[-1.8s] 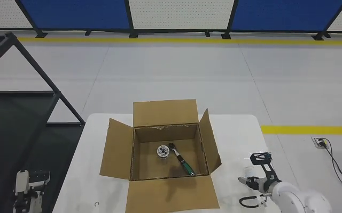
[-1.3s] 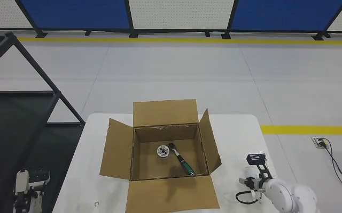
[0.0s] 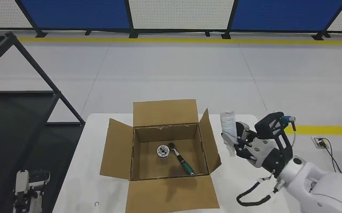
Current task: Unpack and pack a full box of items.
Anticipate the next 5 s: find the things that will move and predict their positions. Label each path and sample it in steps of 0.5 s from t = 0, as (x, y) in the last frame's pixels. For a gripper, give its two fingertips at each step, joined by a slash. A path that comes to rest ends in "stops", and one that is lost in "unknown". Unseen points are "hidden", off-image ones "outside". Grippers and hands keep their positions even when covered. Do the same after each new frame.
white squeeze bottle: (229, 132) (167, 131) hidden hidden hidden hidden (158, 170) stops
robot's left gripper: (38, 171)/(21, 173) (38, 171)/(21, 173) (38, 171)/(21, 173) (38, 171)/(21, 173) (38, 171)/(21, 173) (38, 171)/(21, 173) (38, 171)/(21, 173) (38, 171)/(21, 173) (52, 164)/(43, 166) (90, 156)/(89, 156) (101, 155)/(102, 156)
robot's right gripper: (224, 132)/(230, 128) (165, 133)/(170, 128) (154, 150)/(158, 146) (156, 158)/(160, 153) (153, 166)/(156, 160) (150, 168)/(156, 155) (144, 159)/(155, 141) (143, 167)/(168, 133) (146, 159)/(174, 125) (204, 137)/(226, 126) (197, 149)/(214, 138)

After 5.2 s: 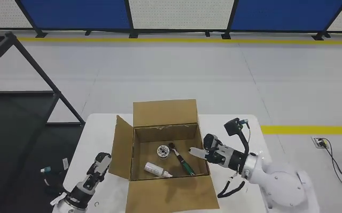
robot's left gripper: (107, 155)/(109, 158) (129, 159)/(132, 161) (135, 162)/(138, 157) (138, 164)/(143, 159) (143, 165)/(152, 158) (142, 164)/(148, 157) (133, 160)/(136, 155) (117, 160)/(110, 158) (118, 159)/(110, 156) (118, 138)/(108, 130) (109, 127)/(100, 115)
robot's right gripper: (190, 151)/(206, 139) (169, 151)/(187, 141) (163, 149)/(184, 144) (164, 149)/(185, 145) (163, 151)/(184, 148) (163, 151)/(184, 147) (166, 159)/(182, 148) (194, 162)/(203, 153) (194, 166)/(202, 155) (229, 197)/(231, 186) outside/(218, 205)

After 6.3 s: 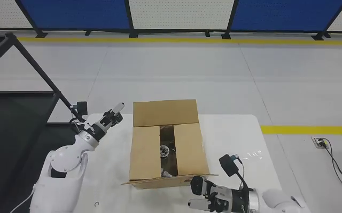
cardboard box: (168, 148) (168, 148) (168, 147) (168, 148) (169, 152) (169, 155) stops
robot's left gripper: (118, 114)/(123, 103) (123, 116)/(128, 100) (134, 114)/(139, 99) (133, 109)/(135, 99) (137, 112)/(135, 104) (144, 129)/(143, 121) (144, 138)/(142, 126) (144, 145)/(146, 134) stops
robot's right gripper: (190, 206)/(192, 182) (189, 206)/(193, 182) (188, 205)/(192, 183) (183, 178)/(191, 165) (174, 159)/(187, 155) (171, 158)/(185, 156) (167, 157)/(184, 156) (166, 156)/(183, 155) (193, 145)/(204, 147) (221, 147)/(228, 157) (229, 150)/(227, 168)

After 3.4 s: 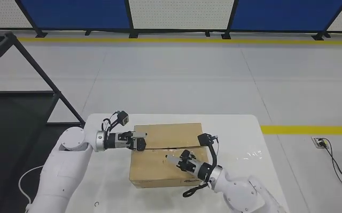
robot's right gripper: (166, 156)/(183, 155) (185, 147)/(197, 148) (221, 147)/(228, 157) (229, 148)/(229, 165) (223, 152)/(222, 171) (219, 146)/(214, 165) (229, 140)/(216, 155) (228, 139)/(212, 156) (226, 135)/(210, 151) (237, 140)/(218, 154) (240, 143)/(222, 159)

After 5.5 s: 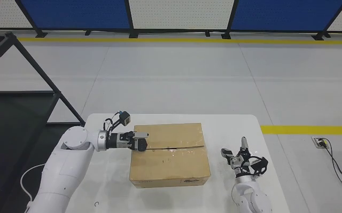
clear tape strip: (240, 154) (235, 150) (229, 145) (226, 138) (219, 136) (212, 136) (207, 135) (201, 135) (194, 135) (189, 139) (185, 143)
robot's left gripper: (145, 145)/(147, 133) (145, 145)/(147, 133) (145, 145)/(147, 133) (147, 145)/(148, 133) (145, 145)/(143, 133) (143, 141)/(135, 127) (144, 144)/(140, 129) stops
robot's right gripper: (245, 137)/(224, 150) (253, 134)/(228, 144) (259, 132)/(230, 140) (250, 130)/(225, 137) (229, 131)/(216, 136) (219, 133)/(212, 135) (201, 131)/(205, 134) (201, 131)/(205, 134) (177, 136)/(192, 135) (162, 144)/(182, 139) (150, 149)/(175, 140)

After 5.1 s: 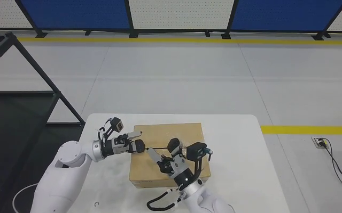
clear tape strip: (184, 144) (183, 145) (182, 145) (181, 144) (180, 140) (178, 138) (172, 141) (169, 143) (167, 146) stops
robot's left gripper: (144, 146)/(140, 131) (141, 146)/(136, 131) (139, 147)/(133, 132) (140, 148)/(134, 134) (139, 148)/(132, 134) (139, 148)/(131, 134) (137, 147)/(128, 133) (134, 146)/(125, 132) (133, 144)/(123, 129) (133, 144)/(123, 129) (135, 147)/(126, 133)
robot's right gripper: (147, 150)/(174, 140) (138, 155)/(167, 144) (134, 156)/(164, 145) (141, 145)/(171, 136) (143, 139)/(172, 132) (129, 143)/(162, 131) (114, 152)/(150, 137) (108, 162)/(144, 145) (103, 172)/(139, 152) (101, 172)/(138, 153) (98, 175)/(136, 153)

